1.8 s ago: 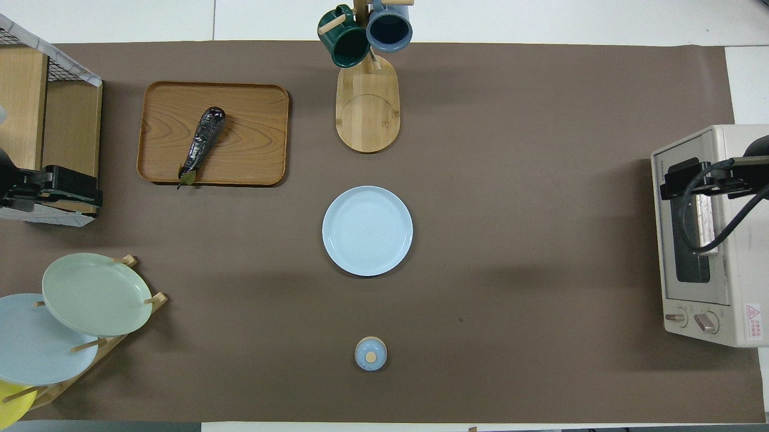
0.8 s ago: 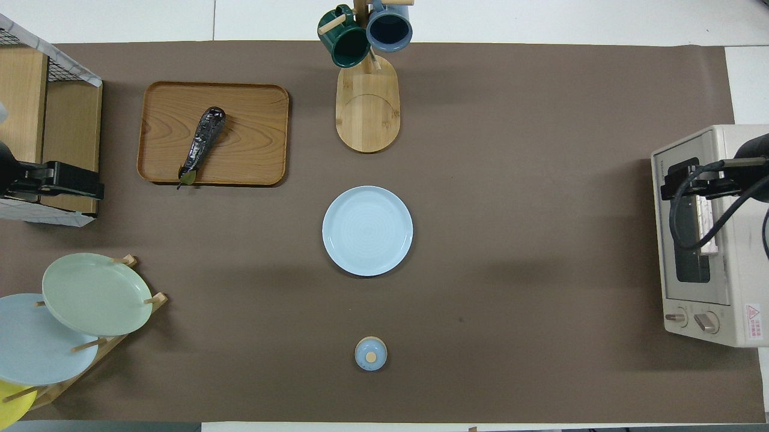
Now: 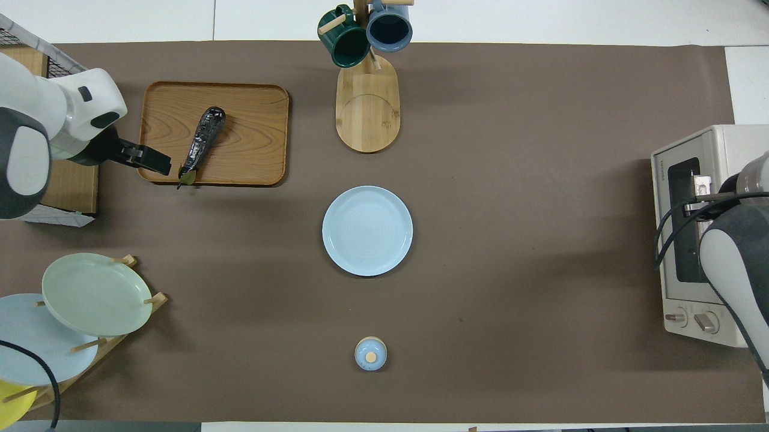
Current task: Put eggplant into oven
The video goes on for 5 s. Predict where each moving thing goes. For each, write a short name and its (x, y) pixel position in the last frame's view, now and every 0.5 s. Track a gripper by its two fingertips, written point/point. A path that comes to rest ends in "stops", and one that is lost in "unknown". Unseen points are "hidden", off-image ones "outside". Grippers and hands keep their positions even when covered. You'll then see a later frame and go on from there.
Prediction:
dark purple eggplant: (202, 144) (202, 144) (202, 144) (206, 145) (211, 144) (272, 179) (333, 214) (375, 237) stops
oven door with glass window: (690, 220) (688, 220) (658, 220) (627, 223) stops
robot's left gripper: (165, 166)/(118, 154) (197, 158)/(157, 144) (215, 158)/(179, 141) (206, 153)/(193, 146) (202, 148)/(191, 144) (242, 185)/(228, 183) (350, 233)/(335, 233) (379, 240)/(366, 240) (336, 213)/(291, 212) (208, 171)/(160, 177) (161, 171)/(110, 177)
robot's right gripper: (702, 215)/(701, 215) (701, 220)/(700, 220) (636, 219)/(636, 219) (582, 208)/(582, 208) (556, 201)/(555, 201) (538, 194)/(537, 194) (534, 195)/(525, 196) (535, 195)/(525, 196) (515, 192)/(504, 193) (353, 220)/(336, 220) (339, 229)/(316, 232)

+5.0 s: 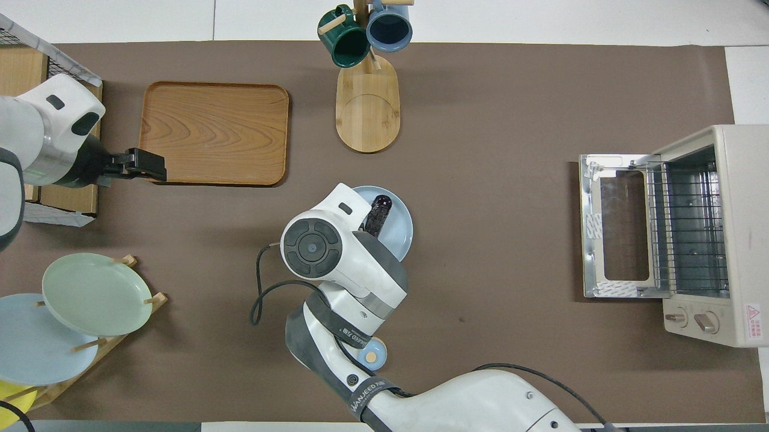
dark purple eggplant: (375, 236) (375, 236) (407, 231) (548, 186) hidden hidden hidden hidden (704, 202) stops
light blue plate: (368, 230) (368, 230) (400, 227) (544, 189) hidden hidden (680, 206) hidden (693, 210) stops
robot's left gripper: (159, 172)/(107, 178) (119, 220)/(57, 222) (118, 214)/(55, 216) (112, 211)/(48, 212) (108, 211)/(44, 213) stops
robot's right gripper: (339, 230)/(317, 233) (338, 250)/(323, 253) (355, 243)/(353, 244) (488, 186)/(486, 186) (606, 201)/(605, 202) (644, 216)/(642, 216) (648, 219)/(641, 220) (617, 198)/(608, 201) (563, 211)/(562, 211) (570, 219)/(570, 219) (576, 218)/(575, 218)

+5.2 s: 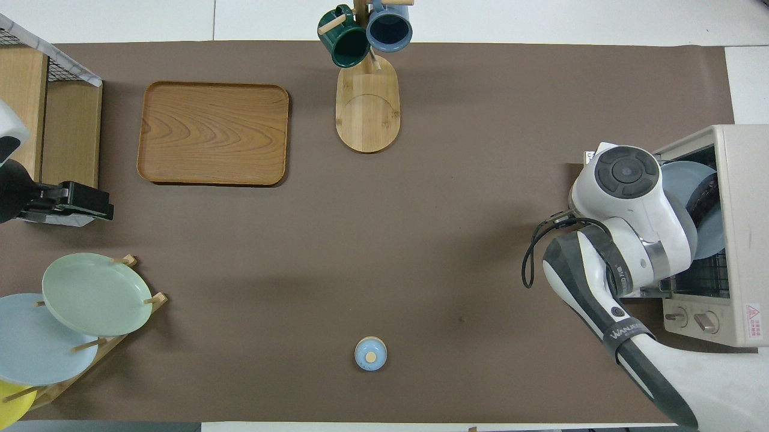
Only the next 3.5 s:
light blue plate: (693, 210) hidden hidden (719, 210) stops
oven door with glass window: (626, 224) (654, 220) (689, 220) stops
robot's right gripper: (581, 216)/(580, 216) (634, 203)/(633, 204) (698, 202)/(697, 202) (707, 207)/(699, 209) (714, 201)/(661, 208) (727, 197)/(665, 204) stops

